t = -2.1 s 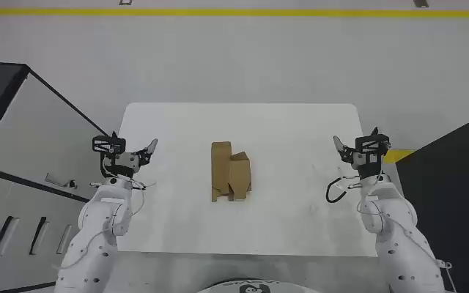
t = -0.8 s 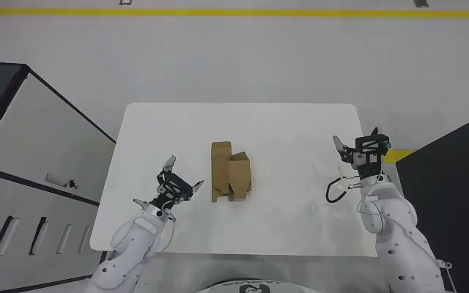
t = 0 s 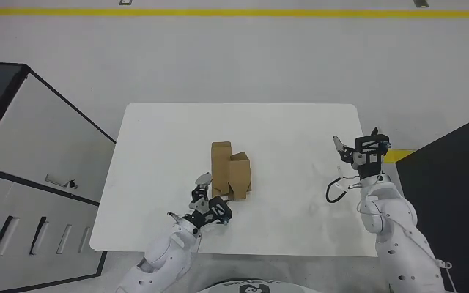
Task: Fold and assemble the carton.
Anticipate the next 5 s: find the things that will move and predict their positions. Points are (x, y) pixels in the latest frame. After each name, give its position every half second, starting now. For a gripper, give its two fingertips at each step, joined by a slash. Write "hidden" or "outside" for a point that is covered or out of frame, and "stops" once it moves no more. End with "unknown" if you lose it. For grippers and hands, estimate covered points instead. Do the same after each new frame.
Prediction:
brown cardboard carton: (230, 173) (230, 173) (230, 173) (230, 173) (230, 173) (230, 171) (230, 171) (230, 170) (230, 166) (236, 164) (245, 162)
robot's left gripper: (205, 172)/(228, 201) (210, 174)/(233, 203) (211, 174)/(234, 201) (208, 171)/(232, 197) (210, 172)/(231, 196) (218, 177)/(229, 190) (219, 177)/(231, 192) (218, 175)/(228, 187) (218, 174)/(218, 175) (224, 167)/(224, 167) (228, 165)/(229, 166)

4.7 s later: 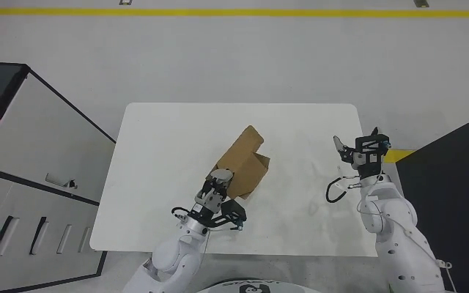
brown cardboard carton: (241, 166) (247, 160) (252, 161) (256, 164) (249, 155) (243, 147) (237, 140) (232, 130) (229, 123) (230, 126) (232, 130)
robot's left gripper: (227, 169)/(228, 169) (228, 166)/(229, 166) (226, 167)/(227, 167) (224, 166)/(225, 166) (216, 157)/(216, 158) (213, 155)/(213, 155) (194, 136)/(194, 137) (202, 136)/(202, 136) (197, 130)/(197, 130) (193, 129)/(193, 129) (206, 144)/(206, 144)

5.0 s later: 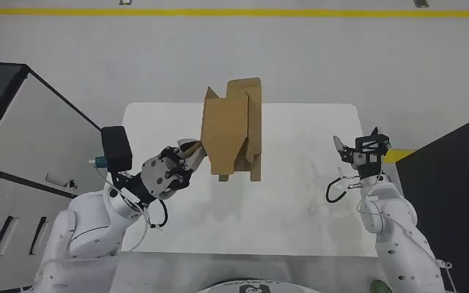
brown cardboard carton: (232, 130) (240, 144) (247, 158) (264, 162) (275, 169) (286, 178) (281, 169) (271, 156) (259, 145) (248, 146) (237, 149)
robot's left gripper: (206, 144)/(206, 144) (215, 157)/(215, 157) (213, 159)/(213, 159) (223, 156)/(223, 157) (233, 158)/(233, 159) (247, 163)/(247, 164) (249, 162)/(249, 162) (242, 140)/(242, 140) (235, 134)/(235, 134) (218, 134)/(218, 135) (211, 135)/(211, 136)

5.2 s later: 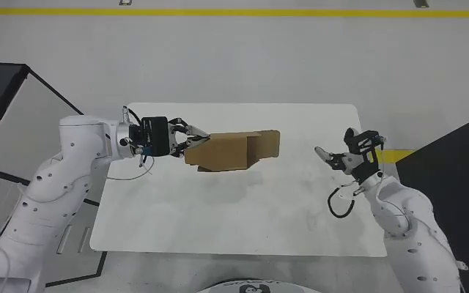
brown cardboard carton: (232, 151) (233, 151) (232, 148) (234, 149) (237, 149) (240, 149) (243, 154) (246, 159) (249, 155) stops
robot's left gripper: (211, 135)/(211, 136) (211, 136)/(212, 136) (213, 134)/(213, 134) (214, 135)/(214, 136) (218, 140)/(218, 141) (220, 137)/(220, 137) (225, 142)/(225, 142) (229, 146)/(229, 146) (228, 137)/(228, 138) stops
robot's right gripper: (312, 151)/(349, 132) (300, 176)/(325, 156) (314, 172)/(309, 165) (317, 166)/(297, 169) (312, 166)/(291, 169) (309, 164)/(285, 163) (301, 159)/(278, 157) (296, 156)/(272, 155) (293, 160)/(268, 160) (296, 164)/(269, 165) (293, 164)/(266, 167)

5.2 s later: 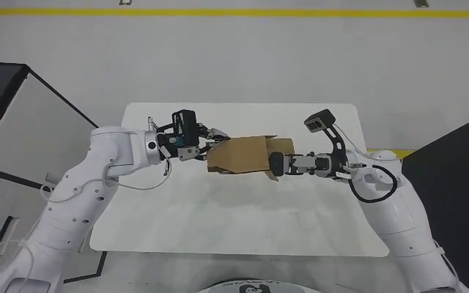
brown cardboard carton: (249, 155) (250, 158) (251, 163) (251, 163) (251, 162) (253, 162) (257, 159) (265, 153) (265, 150) (265, 154) (262, 155)
robot's left gripper: (230, 138)/(230, 138) (232, 143)/(232, 144) (233, 148)/(233, 148) (233, 146)/(233, 147) (233, 147)/(233, 147) (233, 142)/(234, 153) (215, 107)/(225, 163) (215, 110)/(224, 148) (226, 133)/(226, 133) (236, 142)/(236, 143) (234, 141)/(234, 142)
robot's right gripper: (295, 162)/(268, 165) (291, 162)/(267, 164) (277, 165)/(263, 162) (264, 170)/(256, 167) (258, 166)/(253, 165) (254, 163)/(254, 163) (266, 157)/(266, 157) (274, 152)/(273, 153) (275, 149)/(275, 150) (273, 153)/(272, 153) (268, 156)/(268, 156)

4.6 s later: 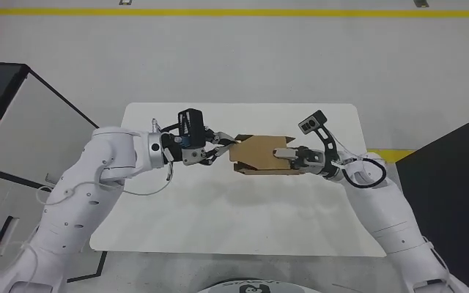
brown cardboard carton: (265, 155) (261, 155) (259, 158) (257, 162) (256, 163) (260, 158) (264, 152) (265, 145) stops
robot's left gripper: (236, 142)/(237, 143) (234, 142)/(234, 142) (234, 144)/(235, 145) (235, 146)/(235, 146) (234, 144)/(234, 144) (236, 143)/(236, 144) (237, 140)/(237, 140) (243, 143)/(243, 144) (245, 150)/(246, 151) (250, 156)/(250, 157) (241, 146)/(241, 147)
robot's right gripper: (271, 155)/(271, 155) (268, 156)/(267, 156) (275, 153)/(274, 153) (269, 159)/(268, 159) (265, 168)/(265, 168) (264, 172)/(264, 172) (275, 152)/(274, 152) (274, 144)/(274, 144) (273, 138)/(272, 139) (271, 138)/(271, 138) (274, 142)/(273, 143)

